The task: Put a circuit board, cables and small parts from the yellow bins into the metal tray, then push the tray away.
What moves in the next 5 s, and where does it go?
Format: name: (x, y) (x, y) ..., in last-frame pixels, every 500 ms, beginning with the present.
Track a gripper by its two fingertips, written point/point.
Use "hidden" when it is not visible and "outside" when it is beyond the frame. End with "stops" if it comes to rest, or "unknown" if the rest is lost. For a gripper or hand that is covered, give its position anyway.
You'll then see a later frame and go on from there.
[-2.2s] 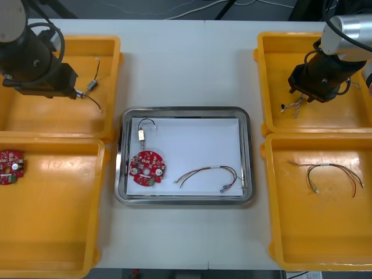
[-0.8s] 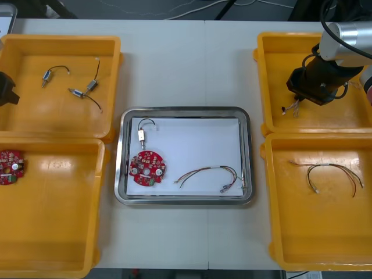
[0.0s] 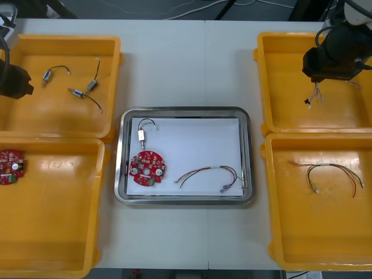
white bundled cable: (318, 81) (337, 78) (296, 84) (256, 91) (226, 109) (203, 129) (201, 137) stops
small blue and silver solenoid with black wire: (82, 96) (82, 96) (82, 96) (82, 96) (82, 96) (82, 96) (81, 96) (78, 99) (74, 99) (67, 91) (62, 94)
robot's left gripper: (31, 90)/(10, 85) (38, 92)/(17, 91) (50, 85)/(32, 93) (61, 79)/(49, 93) (69, 76)/(58, 89) (74, 83)/(63, 96) (80, 88)/(69, 100) (77, 94)/(73, 98) (74, 96)/(70, 100) (64, 85)/(59, 89) (62, 83)/(56, 86)
robot's right gripper: (314, 81)/(314, 81) (332, 74)/(332, 74) (314, 71)/(314, 71) (258, 87)/(259, 87) (217, 109)/(217, 109) (204, 132)/(204, 131) (202, 141)/(202, 136) (207, 149)/(207, 132) (220, 131)/(222, 113) (239, 107)/(252, 96) (265, 104)/(284, 99)

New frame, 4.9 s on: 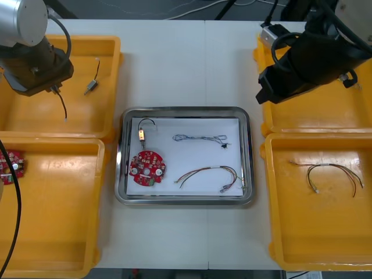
small blue and silver solenoid with black wire: (56, 92) (84, 102) (110, 112) (134, 128) (148, 138) (151, 141) (154, 141) stops
robot's left gripper: (57, 85)/(51, 88) (91, 84)/(84, 87) (111, 103)/(105, 105) (140, 118)/(133, 119) (154, 129)/(148, 129) (155, 130)/(149, 130) (159, 135)/(154, 135) (159, 135)/(153, 135) (164, 134)/(147, 135) (163, 134)/(144, 134) (150, 127)/(130, 129)
robot's right gripper: (258, 102)/(276, 95) (297, 117)/(318, 116) (328, 133)/(350, 134) (345, 152)/(367, 154) (346, 160)/(369, 162) stops

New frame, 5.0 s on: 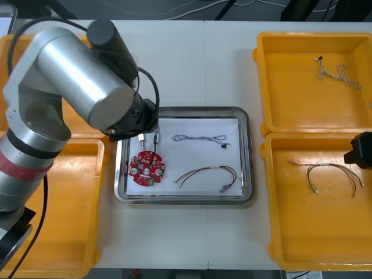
white bundled cable: (201, 139) (201, 139) (201, 139) (201, 139) (201, 139) (201, 139) (201, 139) (201, 139) (203, 132) (205, 123) (207, 115)
small blue and silver solenoid with black wire: (156, 141) (156, 141) (156, 141) (156, 141) (156, 141) (156, 141) (156, 141) (156, 141) (158, 134) (160, 125) (162, 116)
metal tray with white liner: (184, 156) (184, 156) (184, 156) (184, 156) (184, 156) (184, 156) (184, 156) (184, 156) (186, 148) (188, 138) (191, 128)
round red circuit board: (147, 169) (147, 169) (147, 169) (147, 169) (147, 169) (147, 169) (147, 169) (147, 169) (149, 161) (152, 151) (154, 141)
small silver solenoid with curved wire: (143, 133) (143, 133) (143, 133) (143, 133) (143, 133) (143, 133) (143, 133) (143, 133) (145, 126) (148, 117) (150, 108)
multicoloured wire harness: (210, 176) (210, 176) (210, 176) (210, 176) (210, 176) hidden (210, 176) (210, 176) (211, 167) (213, 157) (215, 147)
robot's left gripper: (150, 127)/(130, 129) (115, 111)/(94, 115) (66, 106)/(45, 106) (19, 124)/outside (16, 119)/outside (19, 116)/outside (20, 118)/outside stops
robot's right gripper: (346, 161)/(369, 163) (323, 153)/(345, 152) (282, 162)/(301, 153) (246, 174)/(259, 159) (226, 188)/(231, 168) (199, 203)/(201, 182) (190, 215)/(190, 194) (184, 212)/(184, 192) (185, 216)/(185, 196) (185, 203)/(185, 197) (193, 176)/(193, 171)

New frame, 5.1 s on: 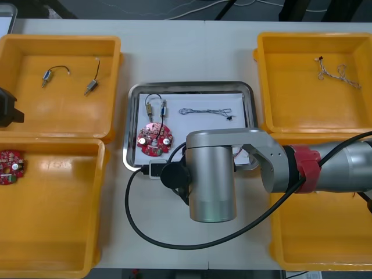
white bundled cable: (207, 113) (207, 96) (206, 80) (204, 65) (200, 54) (198, 52) hidden hidden hidden hidden (198, 52)
small blue and silver solenoid with black wire: (163, 115) (164, 99) (165, 83) (163, 67) (160, 55) (159, 53) hidden hidden hidden hidden (158, 53)
metal tray with white liner: (191, 126) (192, 109) (192, 92) (190, 75) (185, 63) stops
round red circuit board: (155, 139) (156, 123) (158, 106) (156, 89) (152, 76) stops
small silver solenoid with curved wire: (151, 106) (151, 91) (152, 76) (151, 60) (148, 49) stops
multicoloured wire harness: (216, 145) (216, 128) (216, 110) (213, 93) (208, 82) stops
robot's right gripper: (193, 171)/(193, 166) (198, 145)/(198, 140) (197, 130)/(196, 125) (194, 114)/(194, 110) (186, 101)/(187, 97) (183, 98)/(183, 94) (189, 106)/(189, 88) (190, 111)/(191, 92) (196, 113)/(206, 96) (217, 126)/(232, 112) (253, 137)/(273, 130)

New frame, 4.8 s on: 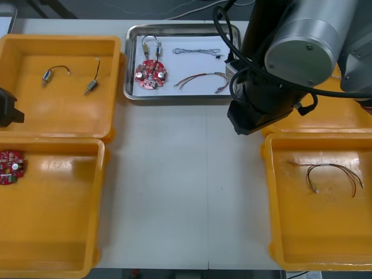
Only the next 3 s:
robot's right gripper: (237, 132)/(256, 123) (278, 147)/(300, 143) (314, 156)/(337, 157) (343, 164)/(366, 165) (355, 165)/outside (348, 159)/(371, 161) (346, 159)/(368, 161)

